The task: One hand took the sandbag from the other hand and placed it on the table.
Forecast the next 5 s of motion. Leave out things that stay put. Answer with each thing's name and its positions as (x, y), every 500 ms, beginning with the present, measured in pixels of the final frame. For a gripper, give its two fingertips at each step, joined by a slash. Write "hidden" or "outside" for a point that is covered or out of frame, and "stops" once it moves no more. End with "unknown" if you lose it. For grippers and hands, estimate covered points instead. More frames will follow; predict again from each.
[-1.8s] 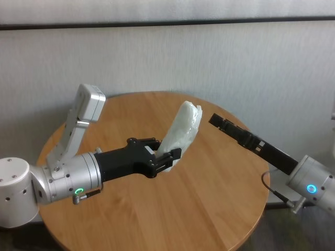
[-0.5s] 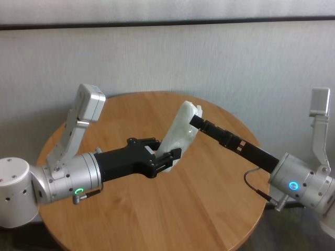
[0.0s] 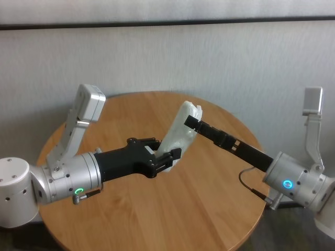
robot's right gripper: (185, 118)/(196, 124) (179, 119)/(190, 124) (174, 120)/(185, 126) (170, 122)/(182, 127) (169, 122)/(180, 128) (170, 122)/(180, 127) (171, 123)/(178, 126) (172, 123)/(178, 126) (172, 123)/(178, 126) (169, 124)/(176, 127) (166, 126)/(173, 129)

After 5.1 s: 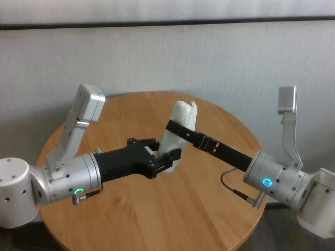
white plastic-wrapped sandbag: (177, 136) (177, 139) (180, 138) (186, 138) (192, 139) (196, 140) (200, 137) (204, 135) (208, 135) (215, 137) (224, 140)
robot's left gripper: (174, 137)/(182, 145) (172, 135)/(185, 147) (169, 132)/(188, 151) (167, 131)/(188, 152) (158, 126)/(182, 145) (142, 116)/(168, 131) (134, 110)/(162, 122) (131, 109)/(159, 119) (125, 109)/(154, 117) (123, 109)/(152, 118) (120, 109)/(150, 117)
robot's right gripper: (165, 126)/(172, 130) (165, 127)/(172, 130) (169, 126)/(177, 129) (175, 125)/(182, 128) (182, 128)/(190, 131) (186, 129)/(194, 132) (190, 127)/(198, 129) (194, 125)/(202, 127) (199, 125)/(207, 127) (206, 127)/(215, 129) (212, 131)/(222, 132)

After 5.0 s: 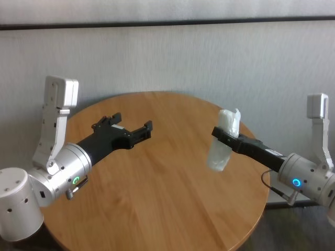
white plastic-wrapped sandbag: (224, 140) (225, 143) (227, 145) (232, 149) (236, 152) (237, 152) (237, 151) (228, 154) (219, 156) stops
robot's left gripper: (120, 109)/(150, 117) (115, 112)/(145, 119) (112, 116)/(142, 122) stops
robot's right gripper: (212, 131)/(222, 132) (215, 134)/(225, 135) (215, 138)/(225, 139) (220, 141)/(231, 142) (225, 144)/(235, 145) (225, 145)/(236, 145) (224, 144)/(237, 144) (222, 144)/(239, 144) (220, 144)/(241, 144) (217, 138)/(237, 137) (208, 127)/(228, 123)

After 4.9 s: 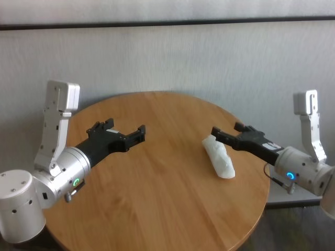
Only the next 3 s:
robot's right gripper: (210, 129)/(231, 126) (199, 121)/(219, 116) (186, 119)/(207, 112) (174, 115)/(195, 107) (167, 112)/(188, 104) (162, 113)/(184, 104) (162, 113)/(184, 104)

